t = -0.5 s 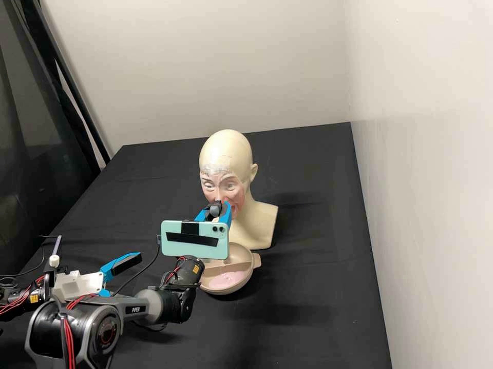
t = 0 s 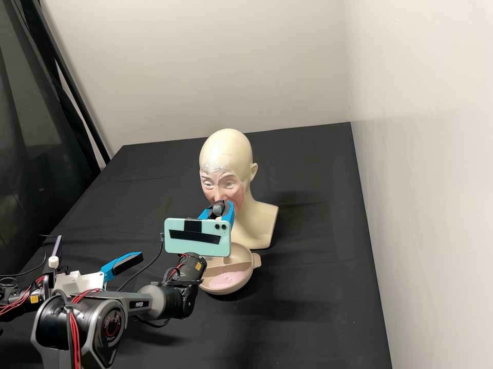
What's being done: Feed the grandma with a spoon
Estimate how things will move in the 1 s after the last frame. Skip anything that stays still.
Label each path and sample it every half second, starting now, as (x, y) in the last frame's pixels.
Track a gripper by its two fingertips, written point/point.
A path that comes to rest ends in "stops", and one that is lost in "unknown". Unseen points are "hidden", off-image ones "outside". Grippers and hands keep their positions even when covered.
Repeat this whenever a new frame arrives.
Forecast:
beige spoon: (220, 210) (217, 220) (212, 225)
right gripper: (217, 201)/(230, 201) (213, 214)/(226, 215) (207, 220)/(220, 221)

